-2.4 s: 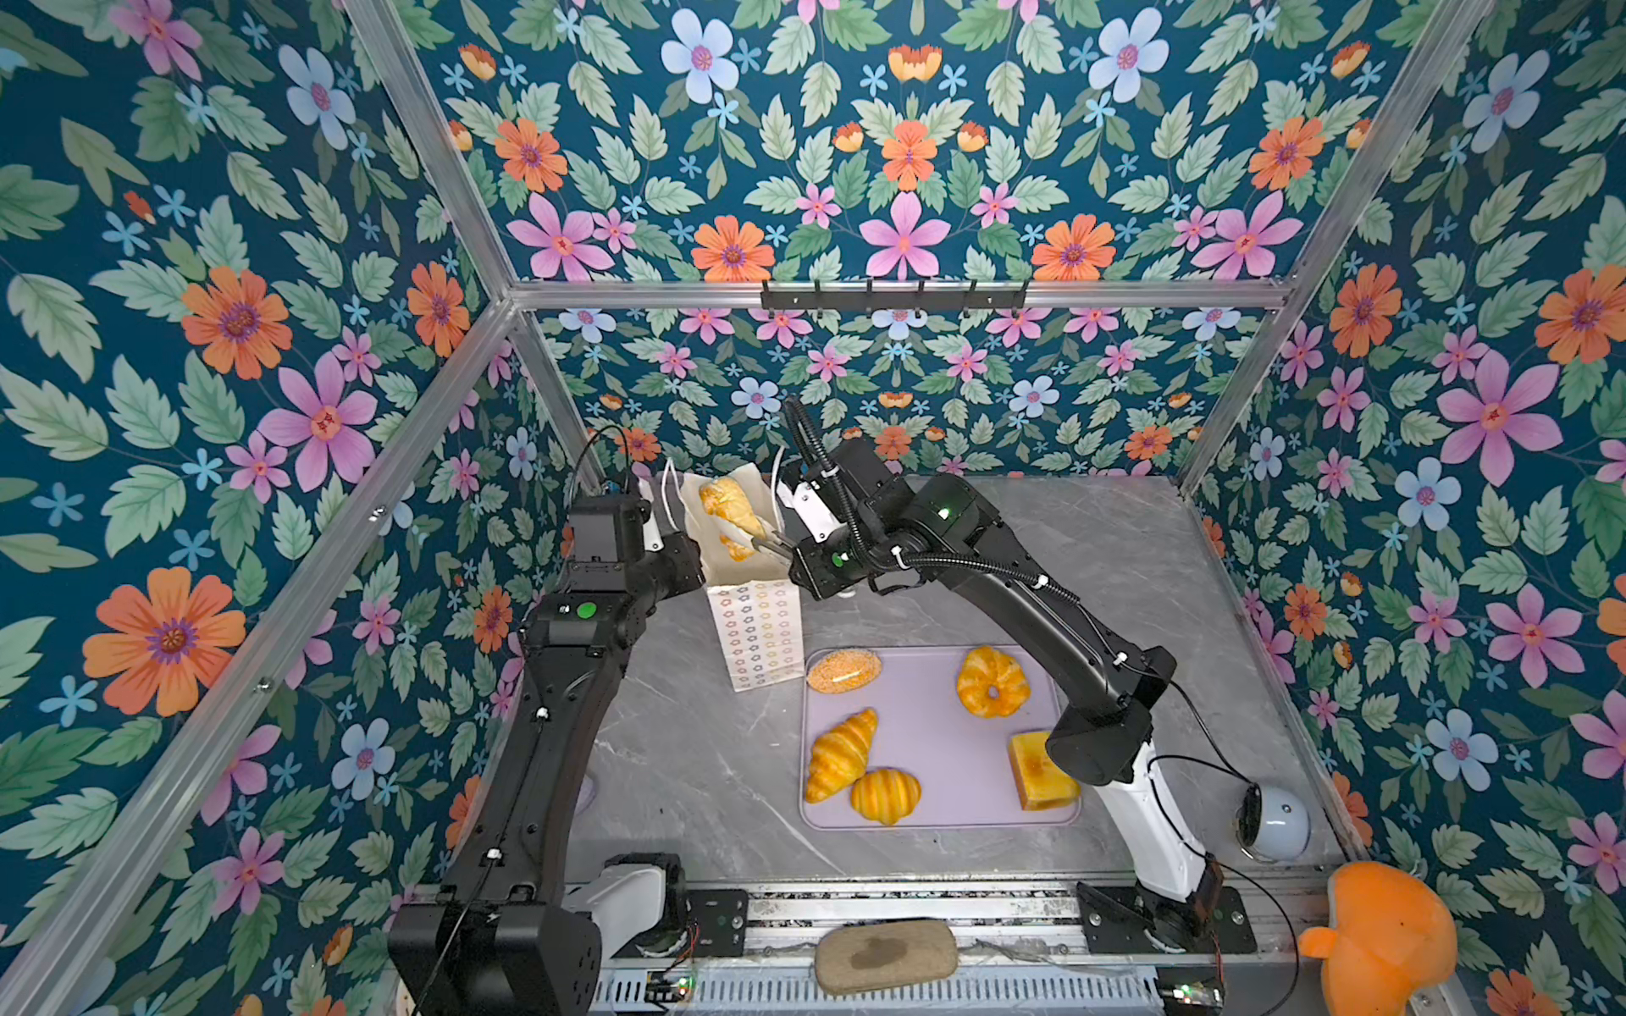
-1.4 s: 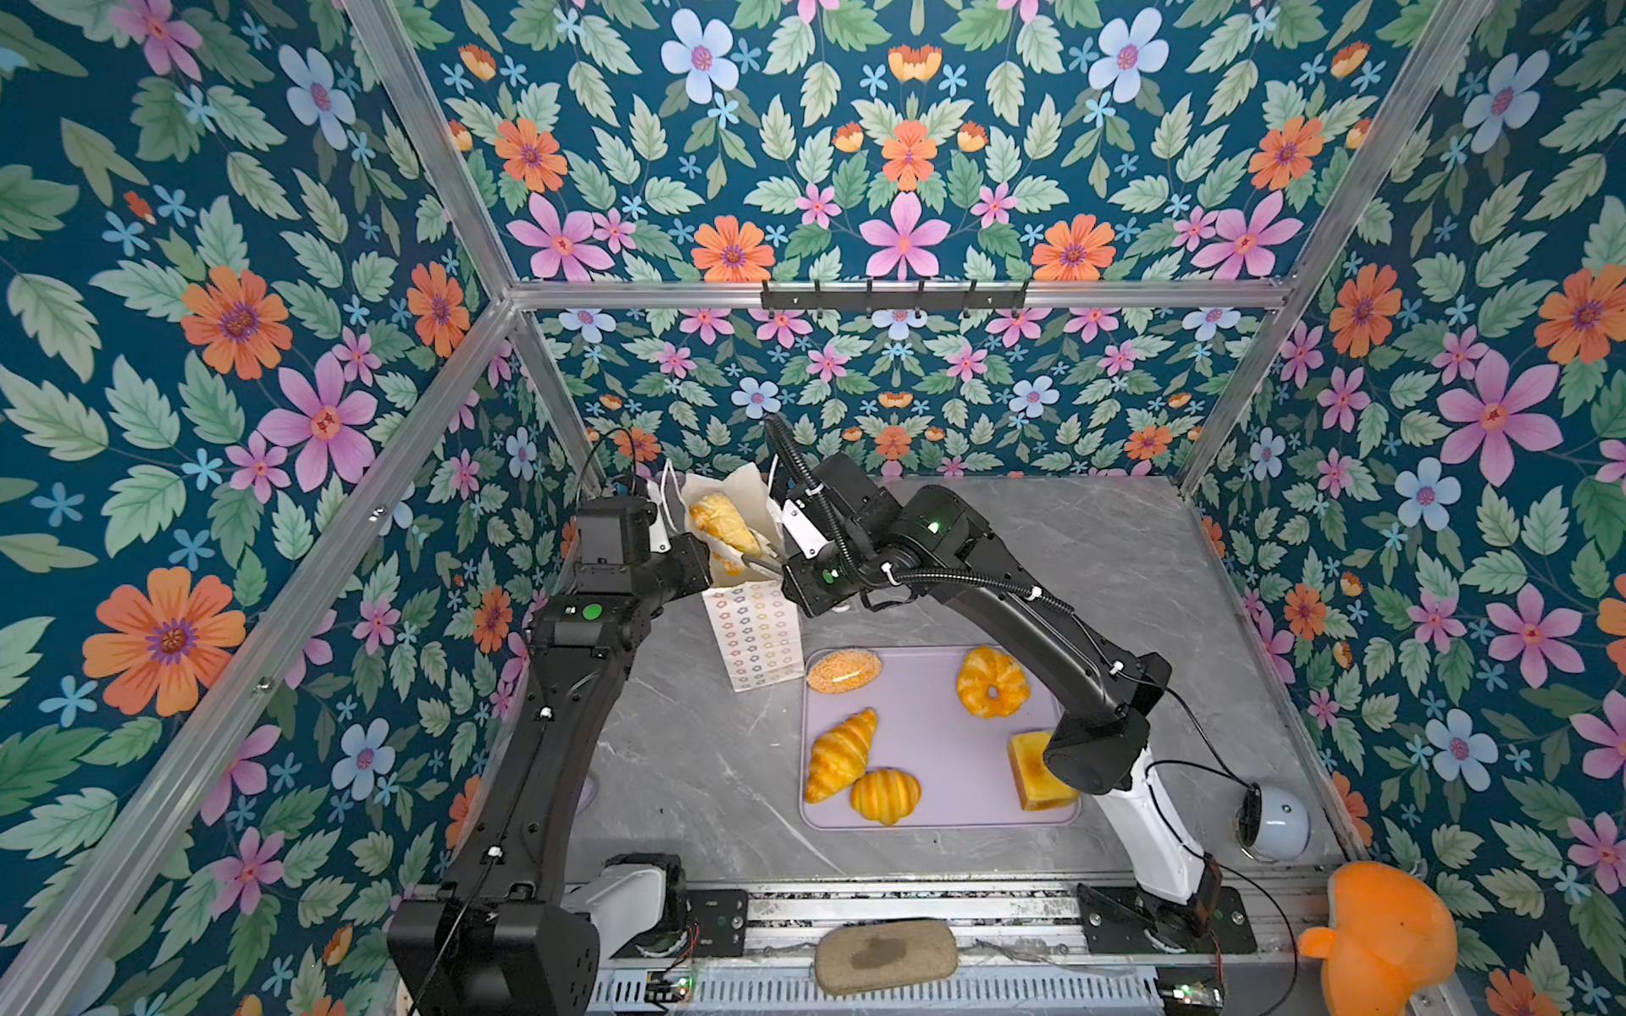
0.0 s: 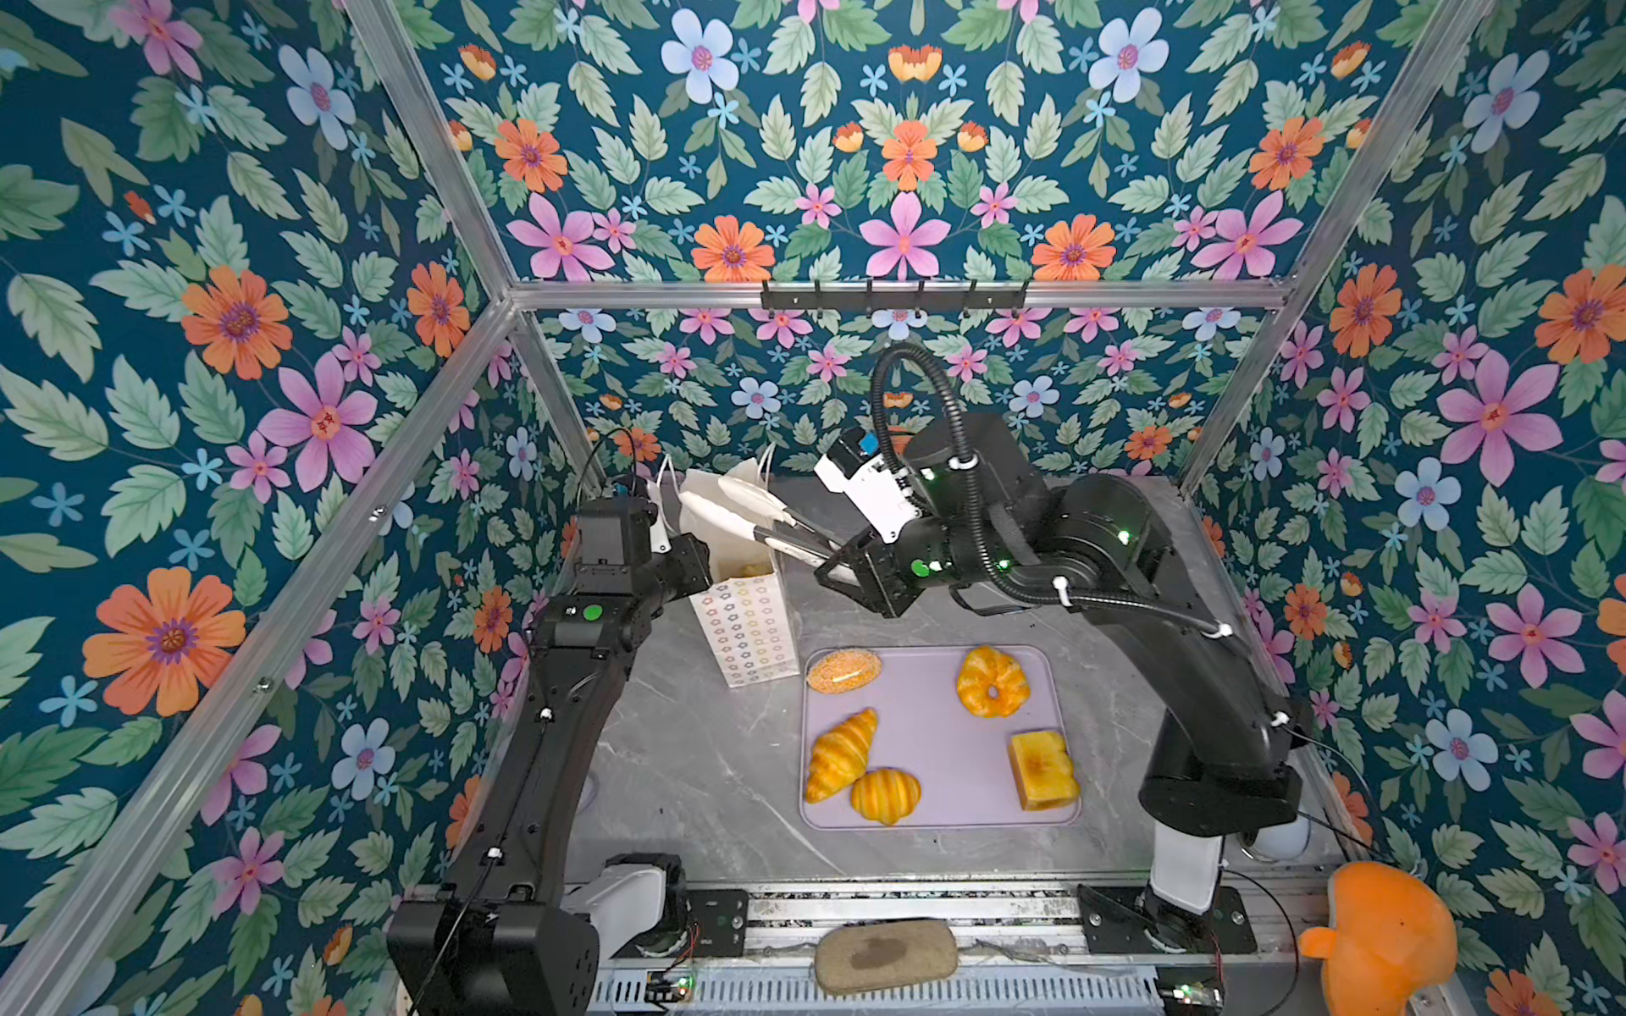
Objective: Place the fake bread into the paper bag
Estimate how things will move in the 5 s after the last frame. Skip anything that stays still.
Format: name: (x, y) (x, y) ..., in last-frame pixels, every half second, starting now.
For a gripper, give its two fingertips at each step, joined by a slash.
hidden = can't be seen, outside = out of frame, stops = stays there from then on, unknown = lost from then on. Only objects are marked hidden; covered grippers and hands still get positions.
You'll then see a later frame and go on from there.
robot's right gripper: (820, 574)/(840, 558) (946, 635)/(964, 616) (1032, 706)/(1054, 693) (1066, 752)/(1091, 745) (1040, 759)/(1064, 753) (1059, 740)/(1084, 737) (1049, 744)/(1074, 740) stops

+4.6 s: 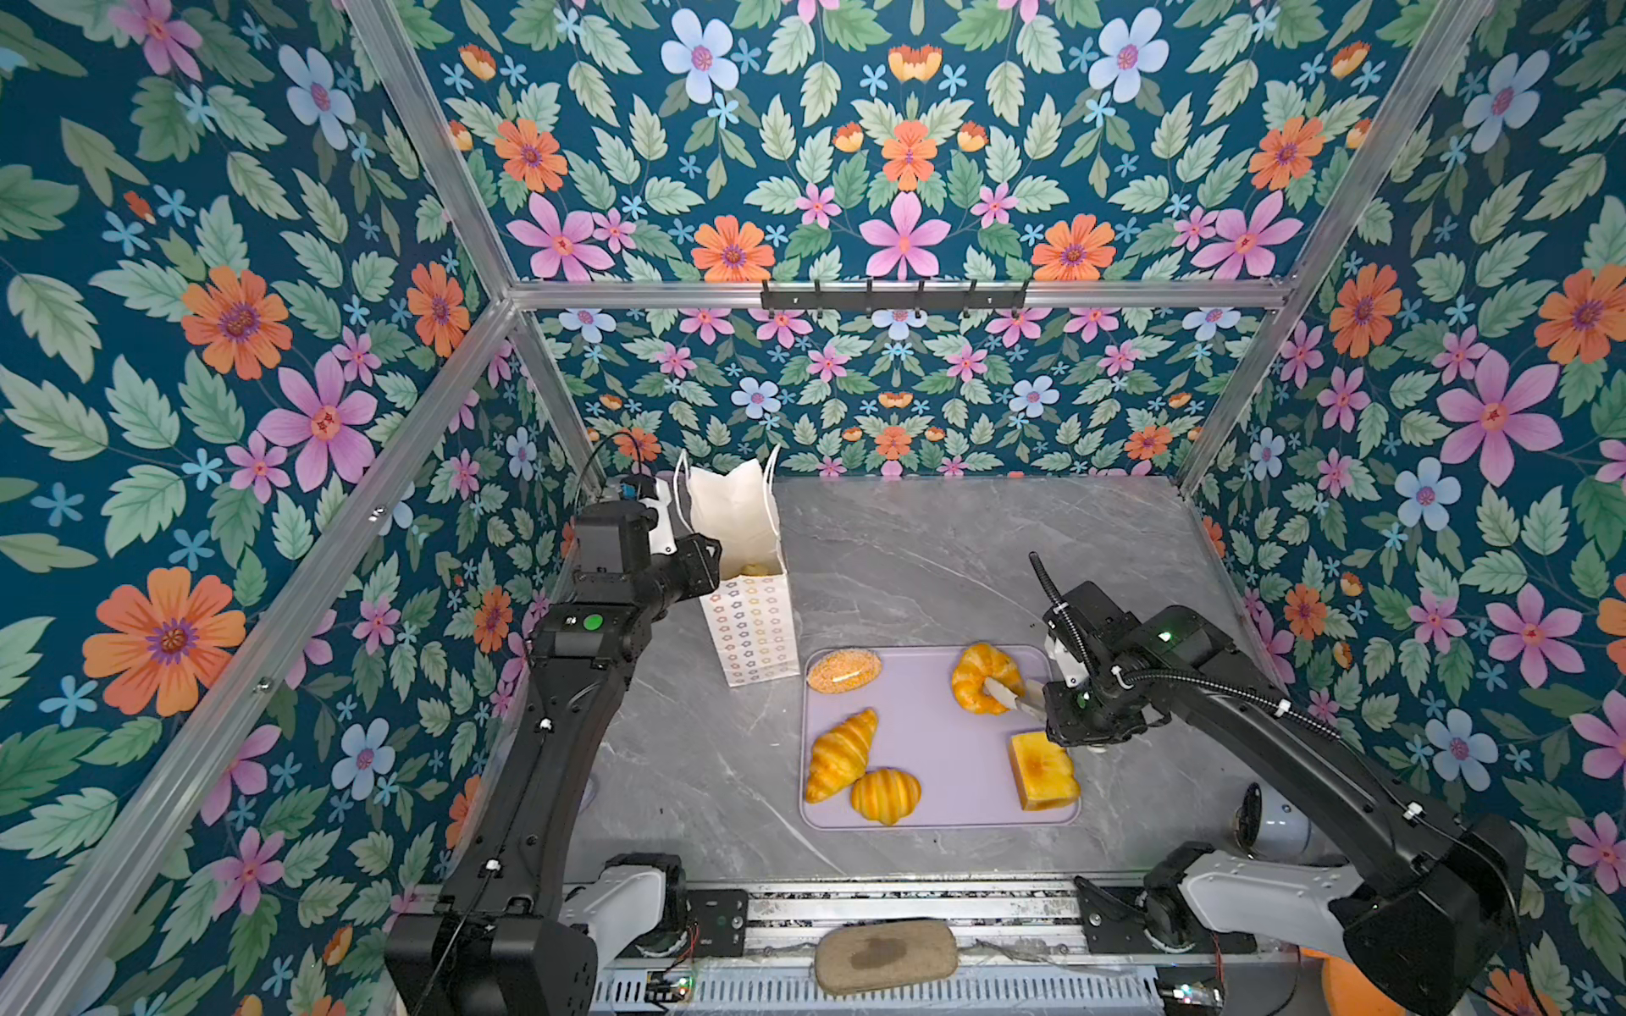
ring-shaped bread: (986, 678) (986, 678) (981, 669) (977, 644) (931, 587) (847, 520) (756, 508) (733, 507) (736, 509) (745, 517) (749, 529)
robot's right gripper: (1050, 737)/(1075, 735) (1042, 736)/(1067, 733) (1038, 733)/(1053, 731) (1038, 713)/(1054, 711) (1037, 669)/(1053, 665) (959, 607)/(974, 599) (861, 585)/(876, 576) (826, 577)/(840, 569) (829, 577)/(843, 568) (841, 580)/(856, 571) (841, 586)/(855, 577)

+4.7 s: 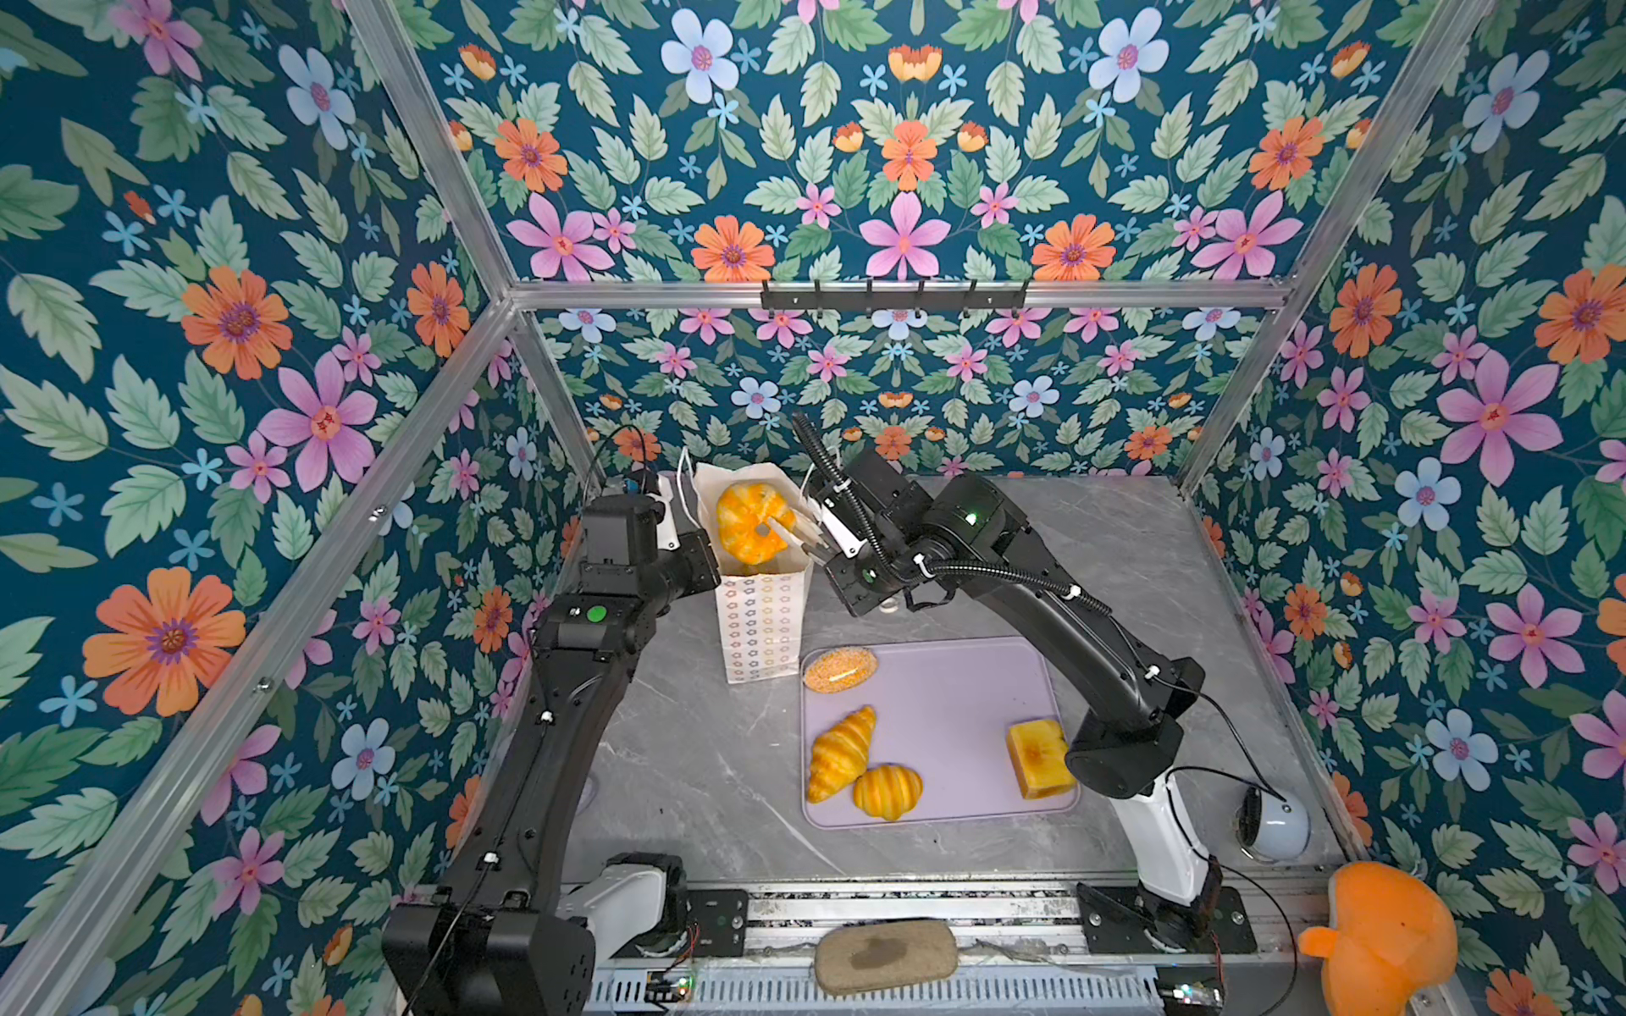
ring-shaped bread: (752, 523) (747, 533) (745, 543) (749, 567) (752, 587) stops
robot's right gripper: (843, 584)/(857, 575) (837, 592)/(851, 583) (831, 598)/(845, 588) (820, 606)/(839, 591) (821, 600)/(840, 585) (873, 607)/(891, 590) (1008, 696)/(1028, 682) (1072, 778)/(1095, 772) (1081, 810)/(1109, 806) (1090, 807)/(1119, 803) (1093, 822)/(1128, 818)

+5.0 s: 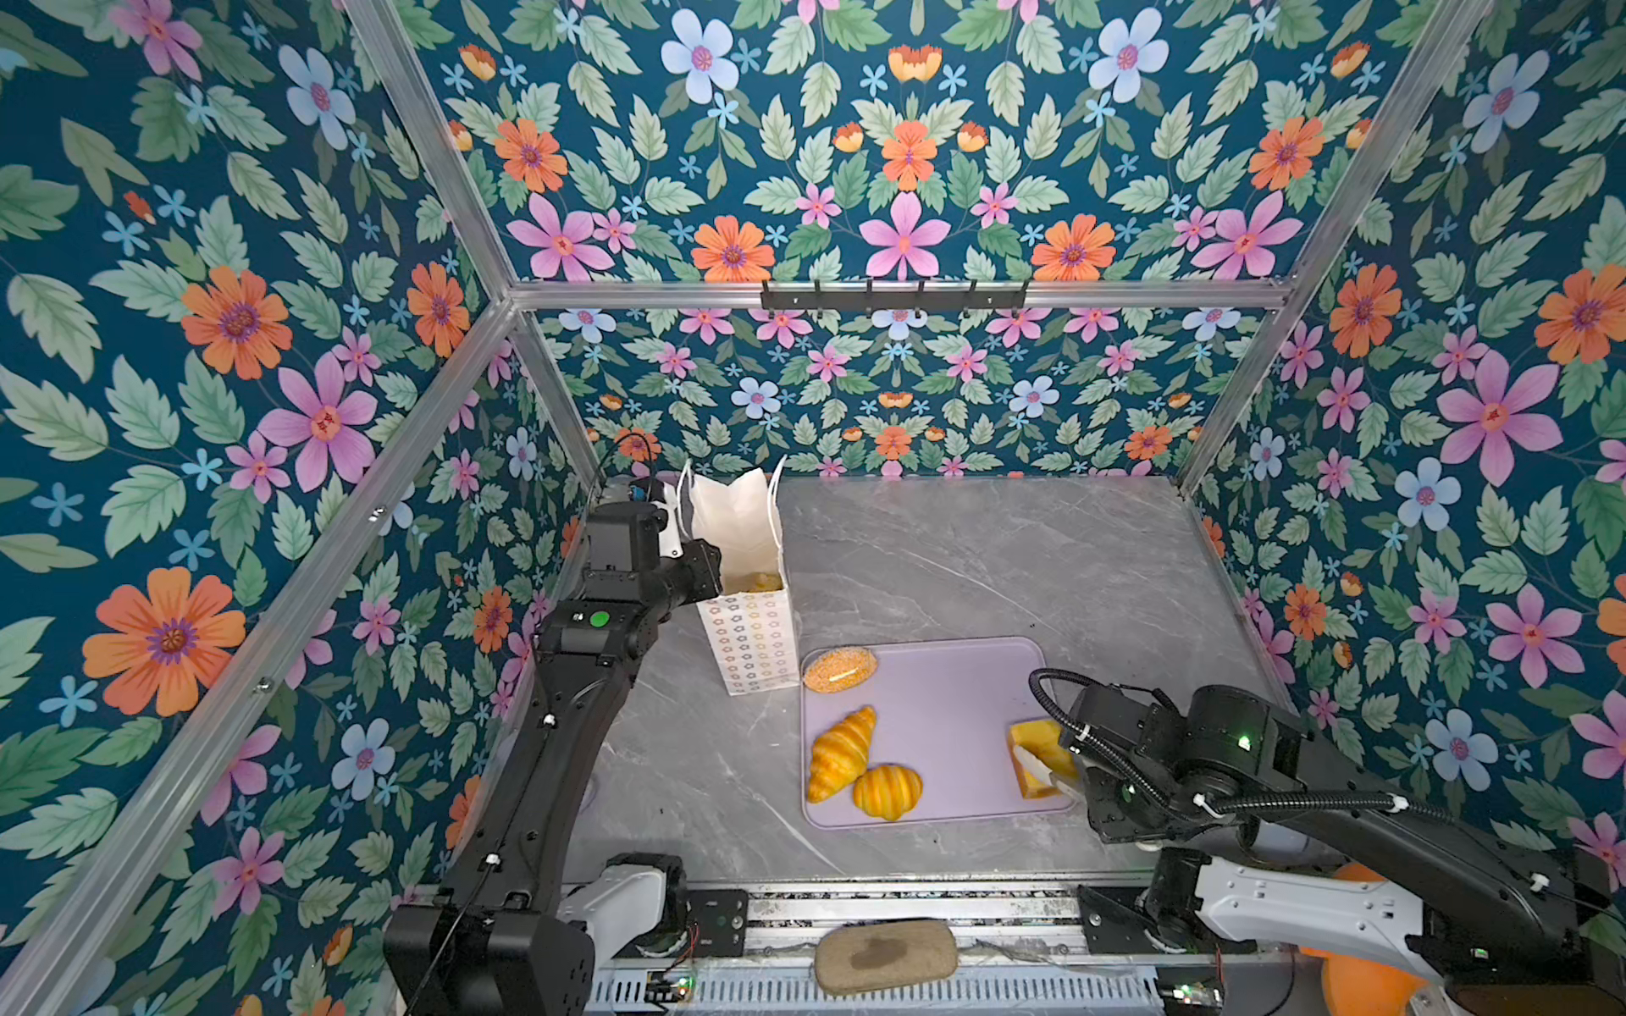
square toast bread: (1039, 757) (1039, 757) (1037, 756) (1030, 754) (1001, 742) (935, 645) (823, 531) (750, 510) (750, 518) (766, 527) (763, 541)
robot's right gripper: (1092, 823)/(1127, 819) (1086, 828)/(1122, 824) (1076, 825)/(1112, 821) (1066, 825)/(1097, 822) (1042, 805)/(1066, 802) (992, 715)/(1015, 708) (902, 605)/(923, 594) (840, 588)/(859, 576) (833, 578)/(852, 567) (831, 590)/(850, 580) (832, 596)/(850, 586)

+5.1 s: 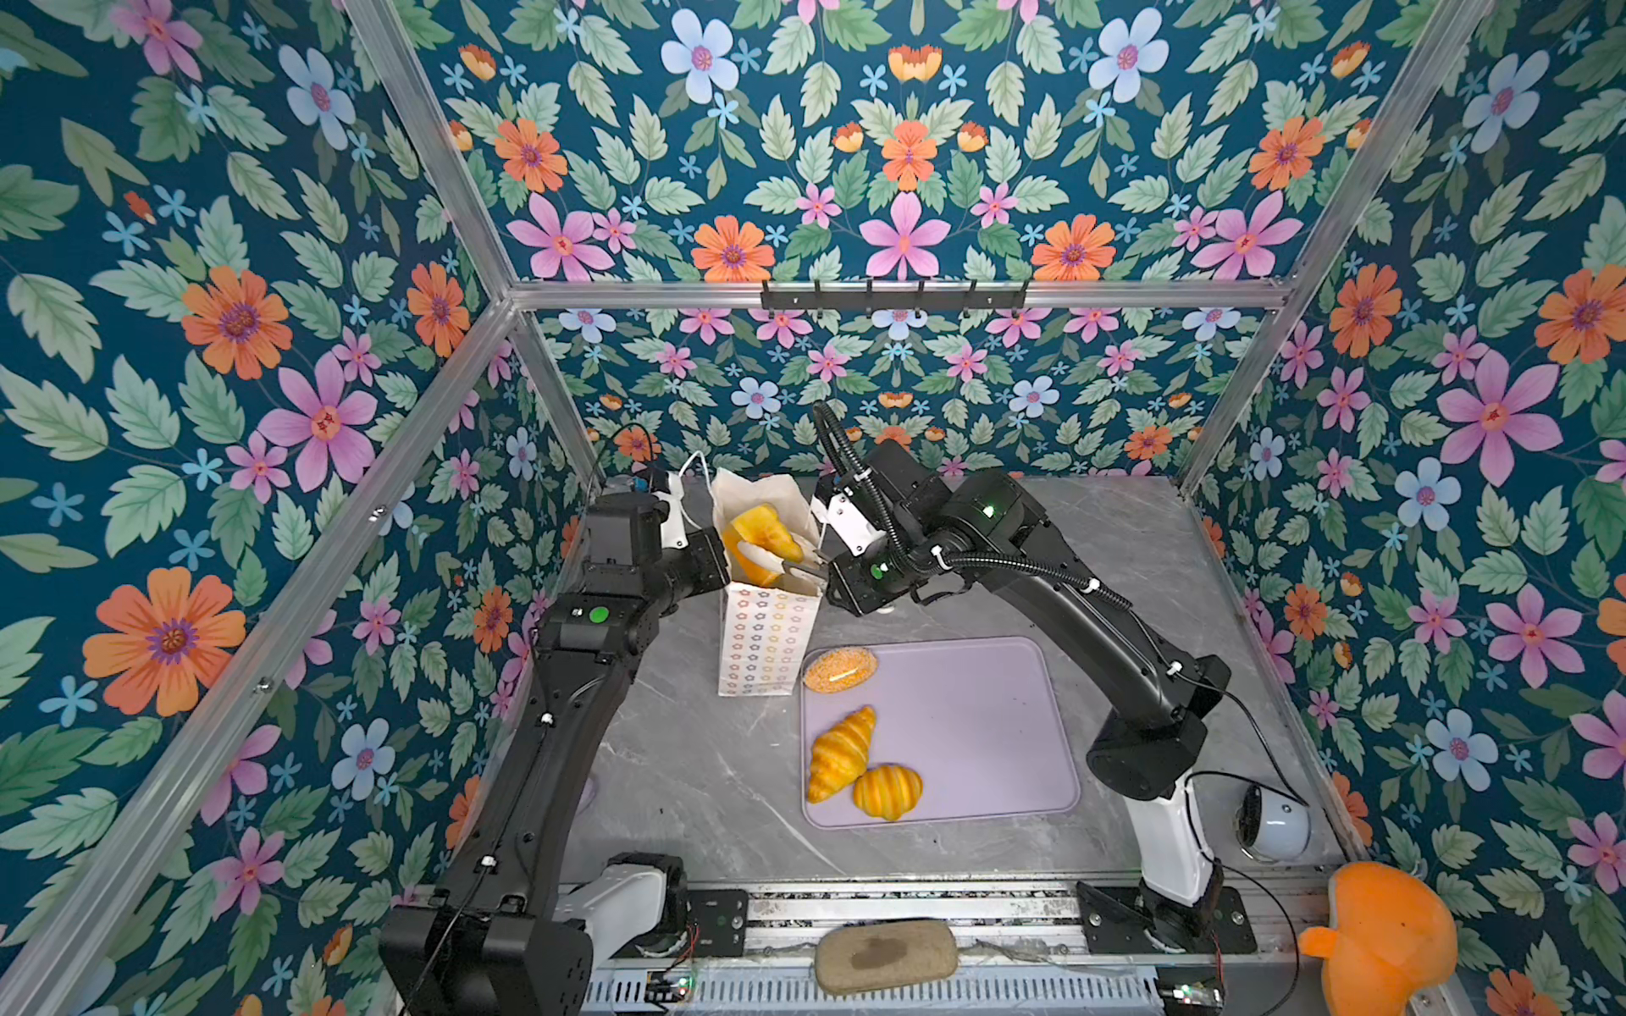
square toast bread: (762, 544) (765, 544) (770, 546) (772, 566) (774, 585) (775, 595) (775, 596) (775, 597) hidden hidden hidden
robot's right gripper: (831, 597)/(850, 587) (828, 599)/(851, 588) (837, 599)/(861, 587) (838, 595)/(863, 582) (831, 591)/(855, 577) (884, 600)/(903, 582) (989, 691)/(1006, 674) (1004, 772)/(1017, 751) (995, 783)/(1000, 757) stops

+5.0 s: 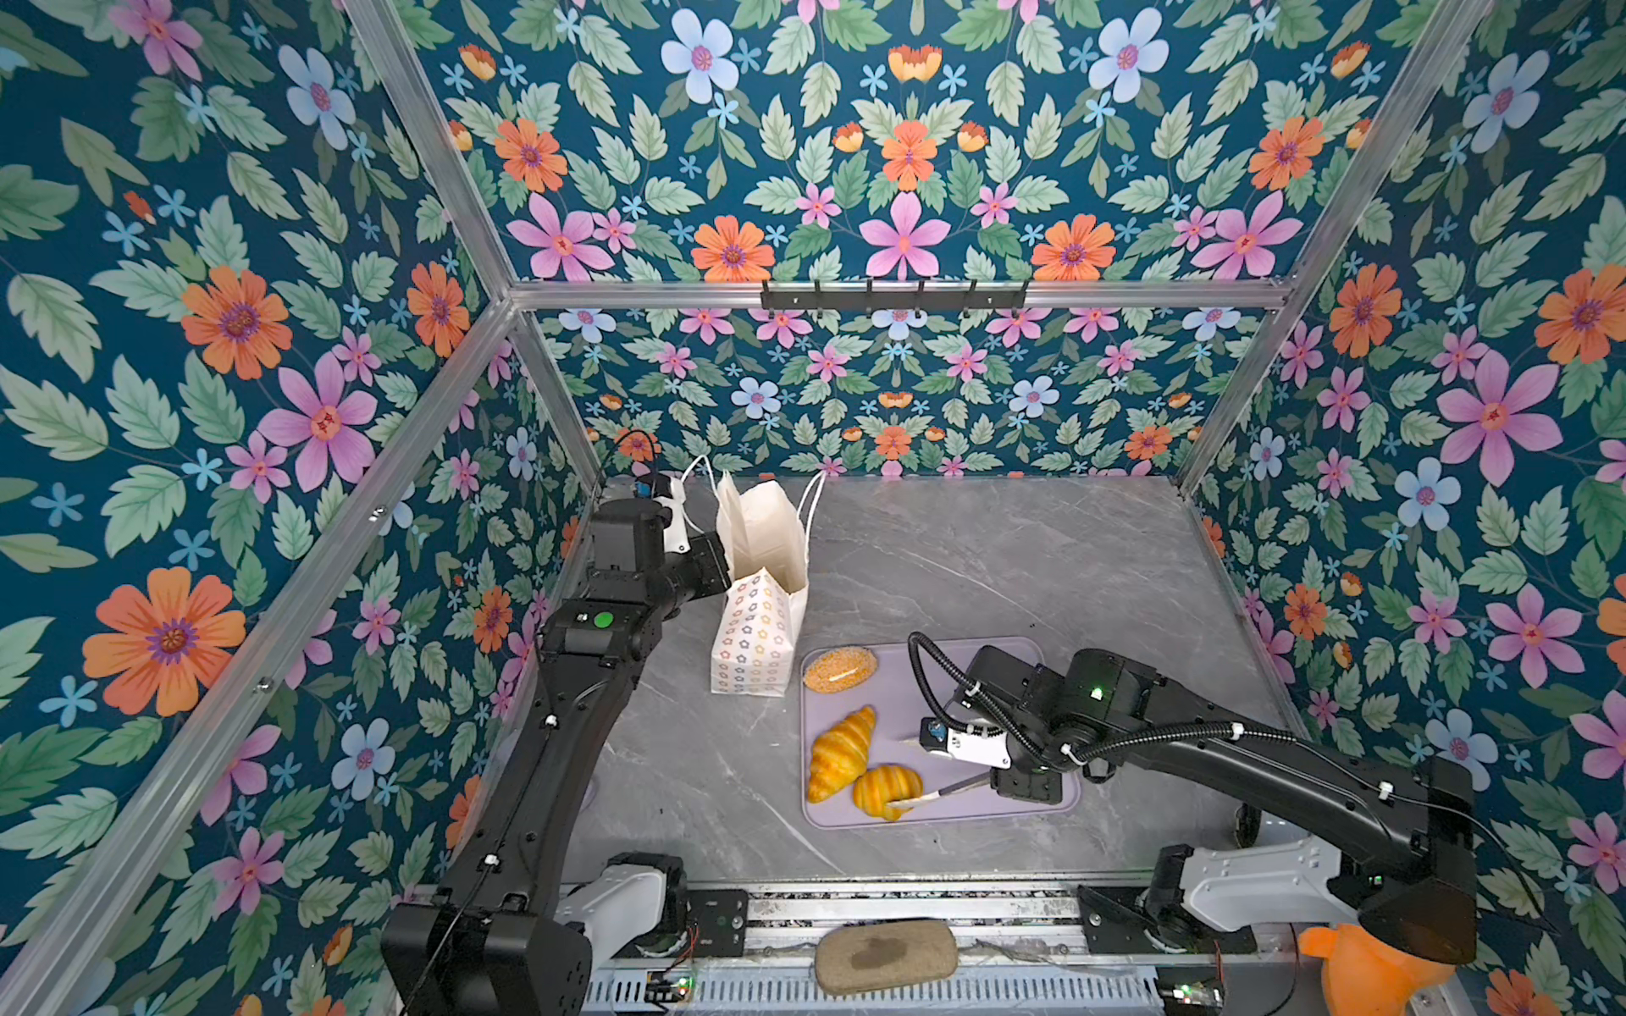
small round croissant: (887, 790) (887, 790) (887, 790) (887, 790) (886, 792) (883, 790) (882, 788) (876, 765) (851, 712) (811, 640) (777, 540)
robot's right gripper: (1003, 784)/(1004, 753) (1008, 789)/(1008, 756) (1001, 792)/(1001, 759) (998, 801)/(999, 768) (990, 800)/(991, 772) (990, 800)/(992, 771) (988, 797)/(991, 769) (980, 780)/(984, 757) (969, 742)/(975, 720) (943, 684)/(951, 662) (889, 602)/(902, 583)

